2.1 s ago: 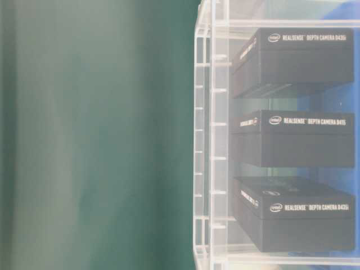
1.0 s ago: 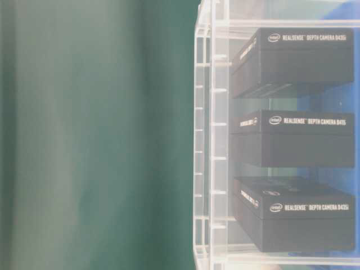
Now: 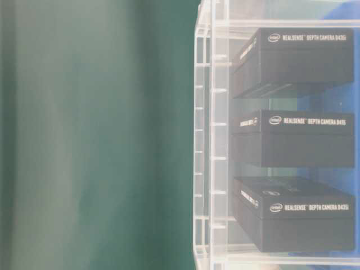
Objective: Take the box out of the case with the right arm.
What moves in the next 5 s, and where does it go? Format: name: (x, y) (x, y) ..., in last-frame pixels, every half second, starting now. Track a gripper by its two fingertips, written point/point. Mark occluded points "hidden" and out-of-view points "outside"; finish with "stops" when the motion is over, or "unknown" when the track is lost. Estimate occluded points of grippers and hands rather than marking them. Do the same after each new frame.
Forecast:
robot's right gripper: outside outside outside outside outside outside outside outside (156, 92)/(162, 29) (162, 157)/(171, 92) (163, 178)/(173, 113)

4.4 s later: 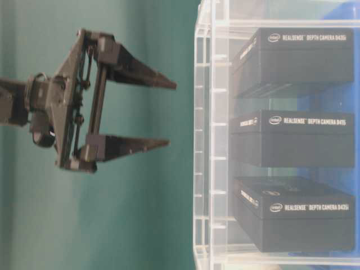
black RealSense D415 box: (294, 139) (294, 139) (294, 139) (294, 139) (294, 139) (294, 139) (294, 139) (294, 139) (294, 139) (293, 138) (286, 140)
robot's right gripper: (161, 147)/(170, 82) (163, 178)/(173, 113) (163, 178)/(173, 113) (164, 178)/(174, 113) (165, 178)/(175, 114) (176, 179)/(184, 114) (208, 177)/(214, 111) (244, 172)/(251, 107) (255, 173)/(263, 108) (257, 165)/(264, 117) (257, 165)/(264, 117)

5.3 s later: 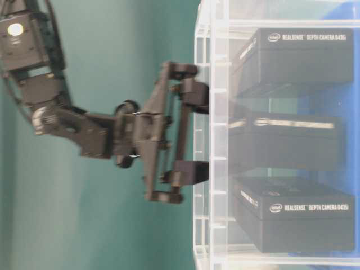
black RealSense D415 box: (282, 141) (201, 141) (132, 140) (118, 135) (118, 135) (118, 135) (116, 134) (111, 131) (106, 127) (74, 108) (68, 76)
robot's right gripper: (247, 168)/(253, 120) (152, 166)/(156, 118) (105, 162)/(110, 115) (94, 157)/(99, 110) (95, 157)/(100, 110) (94, 157)/(99, 110) (94, 157)/(100, 110) (94, 157)/(99, 110) (83, 160)/(88, 103) (40, 155)/(49, 69) (12, 138)/(24, 33)

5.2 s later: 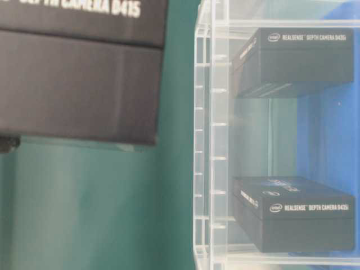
black RealSense D415 box: (66, 65) (252, 53) (334, 111) (340, 107) (346, 114) stops
robot's right gripper: (11, 138)/(24, 33) (161, 137)/(159, 36) outside outside outside (209, 181)/(227, 62) (141, 163)/(153, 47) (136, 55)/outside outside outside outside

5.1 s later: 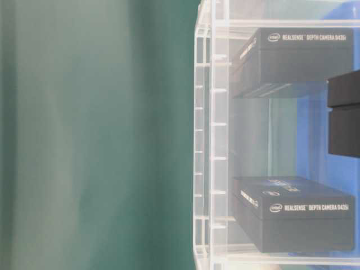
robot's right gripper: outside outside outside outside (166, 23)/outside (153, 135)/(166, 76) (161, 208)/(177, 149) (193, 239)/(207, 176) (197, 243)/(212, 181) stops

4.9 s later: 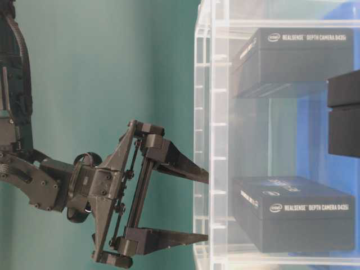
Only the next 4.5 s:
robot's right gripper: (197, 244)/(212, 181) (197, 244)/(212, 182) (197, 244)/(212, 181) (202, 243)/(217, 181) (229, 244)/(240, 181) (247, 249)/(257, 187) (249, 249)/(259, 187) (251, 237)/(259, 185) stops

